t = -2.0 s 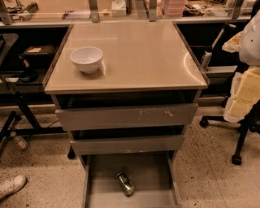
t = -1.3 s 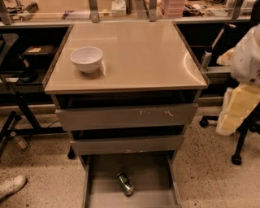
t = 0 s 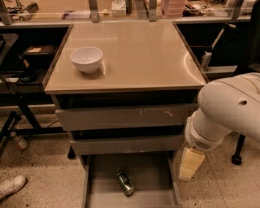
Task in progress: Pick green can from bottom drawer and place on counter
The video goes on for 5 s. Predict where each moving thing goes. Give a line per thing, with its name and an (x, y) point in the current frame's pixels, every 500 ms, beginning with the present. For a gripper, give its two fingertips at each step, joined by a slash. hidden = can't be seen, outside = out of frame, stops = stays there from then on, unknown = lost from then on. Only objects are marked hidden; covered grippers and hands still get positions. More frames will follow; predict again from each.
robot gripper: (183, 179)/(188, 128) (172, 185)/(178, 142) (156, 189)/(163, 155) (147, 190)/(155, 160) (141, 192)/(149, 164) (133, 196)/(142, 168) (126, 199)/(136, 172) (126, 200)/(136, 173) (124, 200)/(135, 174) (122, 203)/(133, 177) (120, 203)/(131, 177)

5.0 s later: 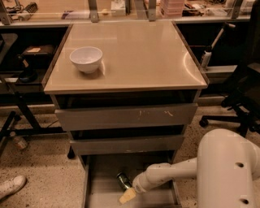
green can: (126, 184) (126, 184) (126, 184) (126, 184) (126, 184) (125, 184) (125, 184) (124, 185) (126, 182) (133, 176) (135, 173)
robot gripper: (120, 203)/(131, 177) (116, 200)/(127, 176) (115, 198)/(126, 176) (115, 197)/(126, 176) (115, 196)/(127, 176) (118, 192)/(127, 178) (121, 187)/(128, 180) (119, 189)/(128, 181) (120, 186)/(129, 179) (127, 179)/(136, 172) (130, 177)/(139, 169)

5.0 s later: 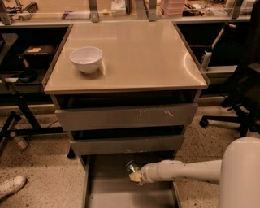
green can: (135, 173) (141, 172) (150, 170) (154, 167) (156, 165) (156, 166) (160, 163) (159, 153) (160, 144) (161, 136) (163, 128)
robot gripper: (130, 177)/(139, 169) (136, 175)/(145, 168) (143, 173)/(154, 165) (147, 170)/(159, 163) (149, 169)/(161, 160) (149, 169)/(162, 161) (153, 167)/(166, 157) (151, 158)/(167, 147) (152, 150)/(168, 139) (152, 142)/(169, 131) (154, 134)/(171, 124)

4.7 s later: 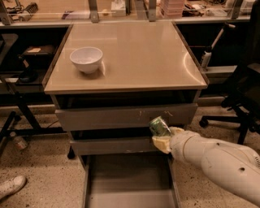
green can: (162, 133) (164, 126) (167, 112) (172, 94) (176, 77) (175, 73) (174, 68) (170, 66) (167, 63) (170, 62) (174, 61)
robot gripper: (153, 139)/(170, 128) (155, 131)/(172, 121) (158, 118)/(176, 108) (161, 101)/(182, 93) (165, 84)/(188, 77) (164, 80)/(187, 72) (164, 75)/(186, 67) (159, 70)/(181, 66) (156, 65)/(178, 65) (160, 63)/(181, 64) (163, 60)/(184, 63)

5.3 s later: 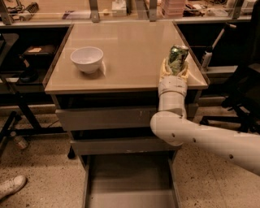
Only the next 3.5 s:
green can: (177, 61) (177, 62) (177, 62) (174, 64) (173, 65) stops
robot gripper: (166, 61)/(186, 64) (166, 61)/(187, 64) (165, 61)/(187, 64) (163, 63)/(185, 66) (162, 64)/(184, 66) (162, 64)/(184, 66) (161, 64)/(183, 66) (151, 65)/(190, 72)

